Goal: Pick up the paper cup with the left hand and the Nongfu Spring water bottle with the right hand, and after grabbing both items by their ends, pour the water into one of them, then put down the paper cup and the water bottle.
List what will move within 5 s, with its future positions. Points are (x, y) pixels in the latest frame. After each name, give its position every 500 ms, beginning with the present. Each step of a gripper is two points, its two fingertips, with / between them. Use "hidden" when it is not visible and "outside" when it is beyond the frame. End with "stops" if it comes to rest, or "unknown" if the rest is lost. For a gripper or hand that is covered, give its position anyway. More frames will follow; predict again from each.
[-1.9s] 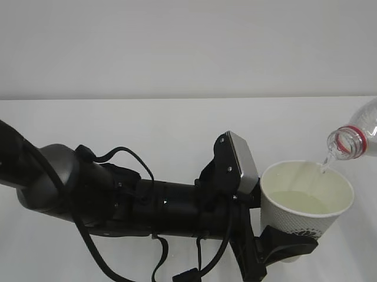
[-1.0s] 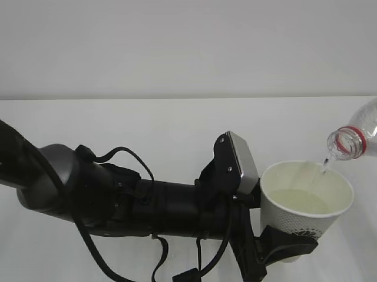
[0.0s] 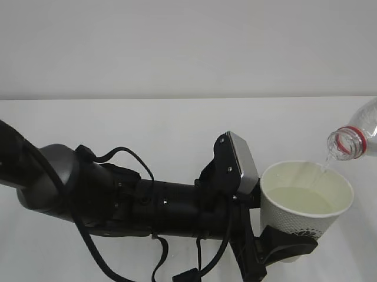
white paper cup: (303, 207) (303, 207) (303, 207) (303, 207) (303, 207) (303, 207) (302, 206) (301, 201) (299, 197) stops
clear water bottle with red label: (360, 132) (360, 132) (360, 132) (360, 132) (360, 131) (361, 128) (364, 114) hidden (374, 142) (370, 153) (366, 154)
robot's left gripper: (292, 204)/(310, 239) (292, 204)/(310, 239) (292, 204)/(310, 240) (292, 204)/(310, 240) (291, 204)/(310, 240) (291, 204)/(310, 240) (292, 204)/(310, 240) (289, 197)/(309, 230) (289, 196)/(309, 228) (288, 193)/(308, 224) (288, 193)/(309, 224)
robot's right gripper: outside outside outside outside outside outside outside outside outside outside (367, 140)/outside

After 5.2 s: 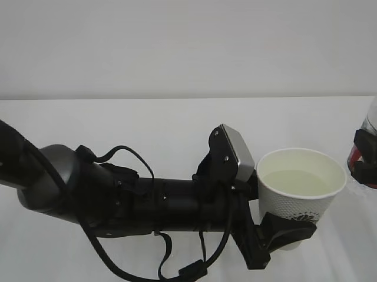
clear water bottle with red label: (366, 149) (363, 148) (356, 140) (348, 128) (344, 130) (342, 132) (341, 134) (339, 137) stops
robot's right gripper: (363, 139)/outside (352, 143)/(376, 142) (338, 137)/(363, 137) (325, 131)/(349, 131) (322, 139)/(345, 138) (321, 139)/(345, 139) (318, 139)/(349, 139) (315, 138)/(350, 137) (317, 142)/(353, 141) (332, 164)/(369, 163) (350, 169)/outside

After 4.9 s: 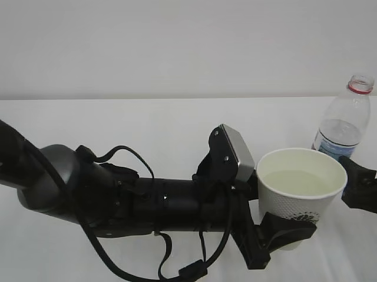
white paper cup: (298, 194) (274, 175) (250, 155) (224, 135) (189, 118) (170, 115) (143, 112) (119, 107) (108, 108) (84, 116) (75, 118)
robot's left gripper: (288, 193)/(309, 224) (281, 187)/(303, 215) (251, 163)/(273, 182) (216, 139)/(237, 152) (182, 122)/(201, 131) (167, 122)/(185, 130) (142, 121)/(161, 126) (113, 113)/(133, 117) (104, 115)/(125, 119) (77, 125)/(100, 125) (63, 127)/(87, 124)
robot's right gripper: (347, 167)/outside (362, 172)/outside (363, 173)/outside (363, 173)/outside (363, 173)/outside (365, 173)/outside (366, 173)/outside stops

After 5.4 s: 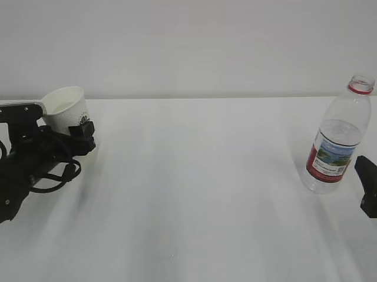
white paper cup: (70, 119) (69, 124) (68, 135) (69, 137) (70, 139) (71, 142) (72, 143) (72, 144) stops
robot's left gripper: (63, 128)/(87, 126) (63, 132)/(86, 130) (60, 143)/(85, 141) (60, 145)/(84, 143) (58, 147)/(84, 146) (64, 149)/(92, 149) (63, 149)/(95, 148) (62, 155)/(94, 156) (54, 169)/(87, 170) (38, 172)/(72, 172) (33, 165)/(64, 166)
robot's right gripper: (364, 168)/outside (361, 175)/outside (361, 175)/outside (361, 175)/outside (359, 168)/outside (359, 166)/outside (359, 166)/outside (359, 166)/outside (359, 166)/outside (359, 166)/outside (361, 158)/outside

